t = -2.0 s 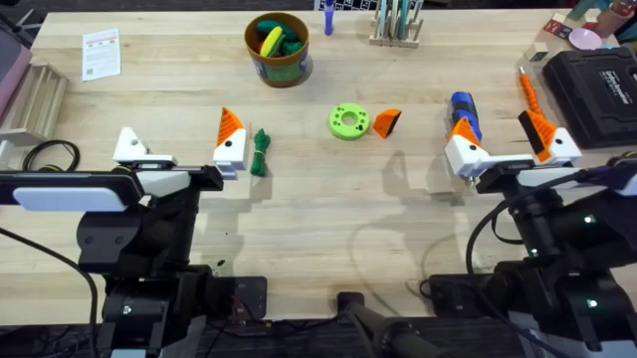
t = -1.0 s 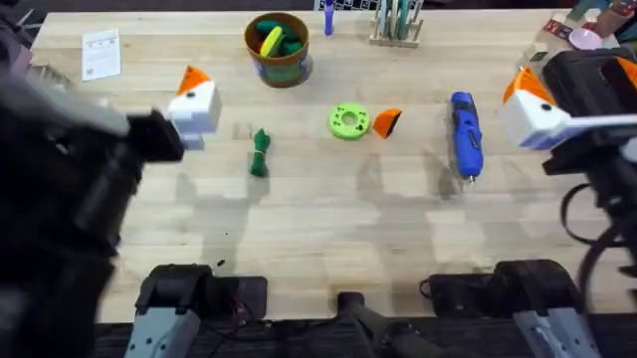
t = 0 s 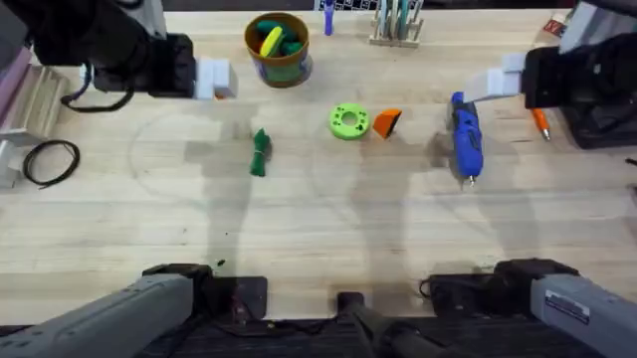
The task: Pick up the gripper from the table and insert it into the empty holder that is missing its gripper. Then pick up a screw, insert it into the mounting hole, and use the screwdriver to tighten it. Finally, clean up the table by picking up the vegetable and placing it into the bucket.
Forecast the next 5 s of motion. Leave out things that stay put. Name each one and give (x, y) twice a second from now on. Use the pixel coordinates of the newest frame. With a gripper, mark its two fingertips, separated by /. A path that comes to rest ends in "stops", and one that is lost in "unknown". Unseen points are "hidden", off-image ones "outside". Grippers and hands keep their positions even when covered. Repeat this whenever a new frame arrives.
left gripper: (127, 93)/(220, 97) (187, 118)/(268, 129) (199, 144)/(271, 156) (221, 150)/(273, 167) (234, 143)/(252, 156) (212, 117)/(236, 126) (169, 89)/(234, 92) (140, 90)/(251, 95) (137, 102)/(248, 112) (129, 72)/(249, 68) (111, 58)/(247, 46)

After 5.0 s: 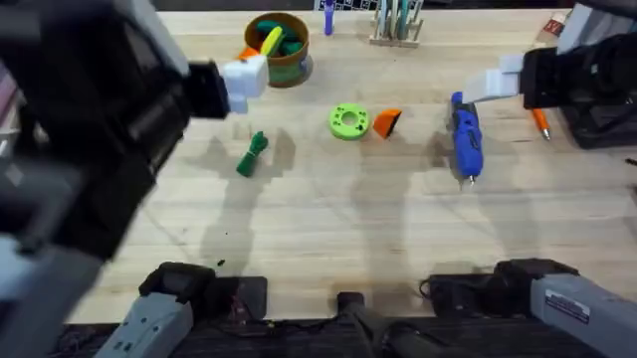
left gripper: (111, 58)/(247, 46) (148, 87)/(257, 86) (182, 110)/(275, 119) (198, 118)/(287, 137) (233, 132)/(308, 176) (267, 145)/(328, 213) (270, 147)/(329, 220) stops
right gripper: (469, 100)/(539, 97) (469, 100)/(539, 97) (469, 100)/(539, 97) (469, 100)/(539, 97) (469, 100)/(539, 97) (469, 100)/(539, 97) (469, 100)/(539, 97) (469, 100)/(539, 97) (469, 100)/(539, 97) (459, 105)/(526, 99) (446, 110)/(509, 101)

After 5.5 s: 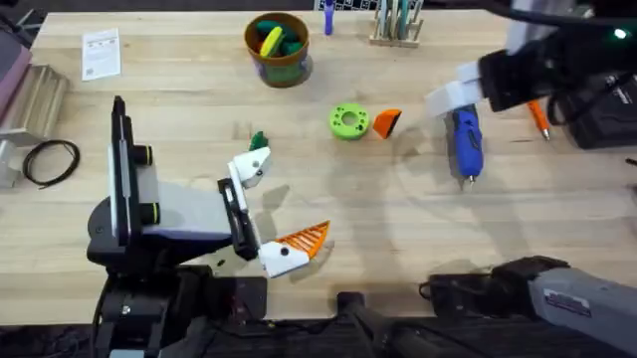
orange gripper finger: (387, 122) (387, 122) (387, 122) (387, 122) (386, 110) (385, 97) (358, 94) (304, 118) (306, 138) (307, 152) (302, 168)
right gripper: (434, 115)/(493, 102) (388, 117)/(433, 96) (376, 130)/(412, 107) (376, 131)/(404, 111) (379, 114)/(398, 102) (381, 97)/(393, 93) (358, 89)/(366, 93) (318, 114)/(325, 122) (326, 135)/(332, 145) (329, 149)/(335, 158) (322, 163)/(327, 172)

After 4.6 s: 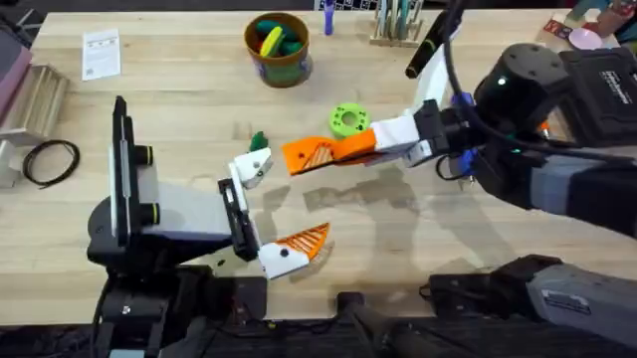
orange gripper finger: (308, 155) (301, 171) (295, 172) (298, 179) (299, 180) (291, 180) (284, 176) (282, 174) (280, 172) (276, 169) (271, 166)
right gripper: (329, 152)/(335, 161) (320, 166)/(324, 175) (314, 167)/(318, 176) (318, 176)/(323, 184) (317, 177)/(322, 185) (309, 177)/(314, 185) (303, 172)/(308, 181) (300, 170)/(305, 180) (298, 167)/(303, 178) (292, 164)/(298, 174) (285, 160)/(291, 170)

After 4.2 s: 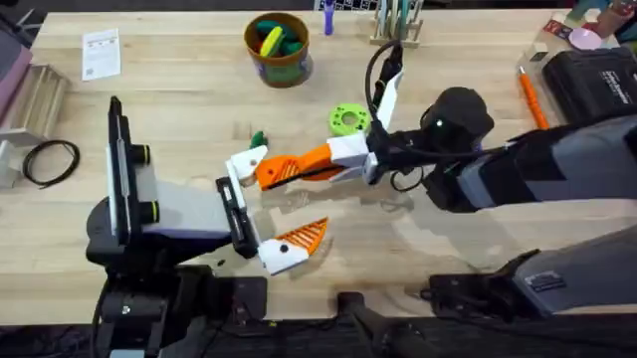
orange gripper finger: (279, 171) (274, 168) (269, 164) (264, 161) (267, 163) stops
left gripper: (267, 145)/(327, 217) (265, 144)/(327, 214) (263, 143)/(326, 212) (262, 142)/(325, 210) (279, 150)/(327, 214) (297, 159)/(329, 217) (304, 162)/(329, 219) stops
right gripper: (297, 166)/(302, 177) (290, 162)/(295, 173) (283, 158)/(288, 168) (276, 154)/(282, 164) (279, 144)/(287, 158) (281, 134)/(293, 152) (318, 109)/(337, 127) (374, 79)/(406, 89) (365, 106)/(401, 99) (356, 129)/(395, 108) (348, 134)/(385, 112)

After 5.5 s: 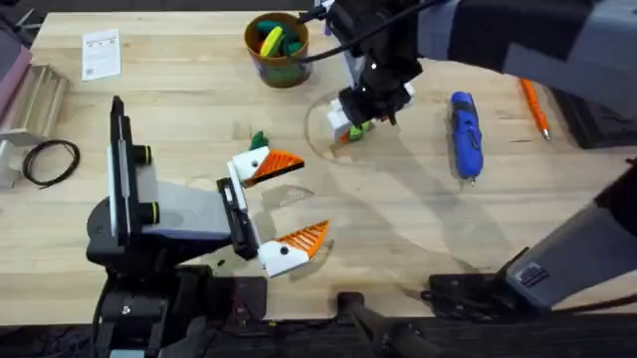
small black screw: (360, 127) (360, 127) (360, 127) (360, 127) (357, 121) (347, 106) (338, 91) (296, 119) hidden hidden hidden
right gripper: (343, 142)/(379, 120) (344, 138)/(377, 121) (346, 134)/(372, 123) (353, 131)/(366, 125) (354, 122)/(360, 119) (345, 106)/(350, 104) (335, 91)/(341, 89) (294, 118)/(300, 116) (277, 126)/(283, 124) (251, 156)/(257, 154) (251, 162)/(257, 160)

